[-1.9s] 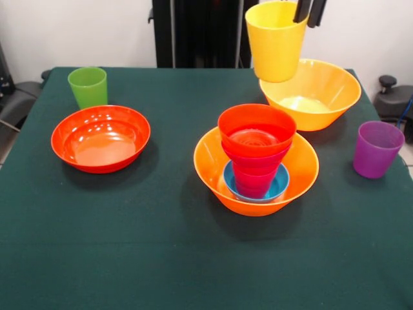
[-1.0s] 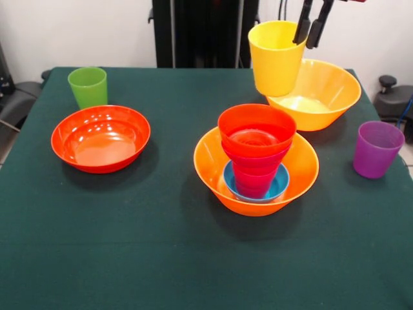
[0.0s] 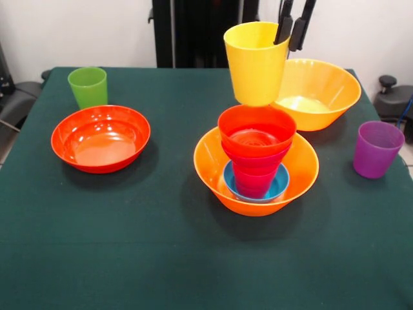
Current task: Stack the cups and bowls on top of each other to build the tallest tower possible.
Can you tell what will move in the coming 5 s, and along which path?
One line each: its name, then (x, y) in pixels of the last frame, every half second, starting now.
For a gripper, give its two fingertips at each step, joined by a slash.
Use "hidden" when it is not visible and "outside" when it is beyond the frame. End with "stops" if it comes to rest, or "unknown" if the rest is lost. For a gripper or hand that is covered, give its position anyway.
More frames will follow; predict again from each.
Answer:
yellow cup: (256, 63) (255, 77) (246, 89) (236, 87) (237, 85) (241, 85) (244, 85) stops
gripper: (290, 49)/(290, 49) (289, 68)/(289, 68) (278, 80)/(278, 80) (266, 77)/(266, 77) (269, 75)/(269, 75) (272, 76)/(272, 76) (276, 76)/(276, 76) stops

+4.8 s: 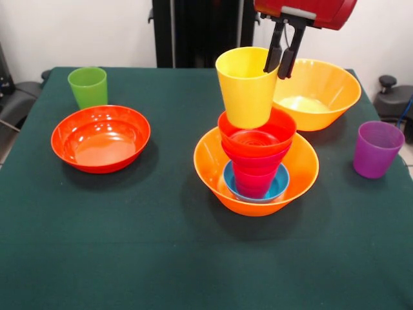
yellow cup: (247, 87) (246, 87) (242, 87) (238, 87) (237, 87) (237, 88) (237, 90) (237, 90) (237, 90) (242, 96) (247, 101)
gripper: (278, 77)/(278, 77) (278, 77)/(278, 77) (272, 78)/(272, 78) (267, 79)/(267, 79) (267, 79)/(267, 79) (267, 81)/(267, 81) (267, 83)/(267, 83) (267, 83)/(267, 83) (267, 83)/(267, 83) (270, 88)/(270, 88) (276, 96)/(276, 96)

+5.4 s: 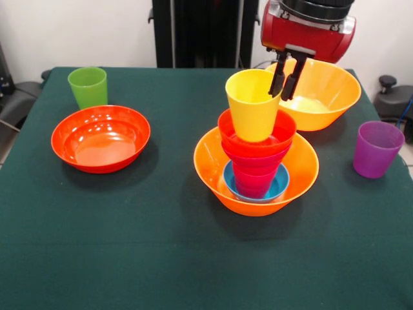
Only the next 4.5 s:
yellow cup: (253, 105) (258, 108) (260, 111) (258, 115) (256, 123) stops
gripper: (282, 100)/(282, 100) (287, 105)/(287, 105) (289, 106)/(289, 106) (285, 111)/(285, 111) (290, 125)/(269, 118) (288, 124)/(259, 116) (288, 124)/(259, 116) (290, 121)/(261, 112) (306, 103)/(274, 95) (324, 85)/(289, 77)

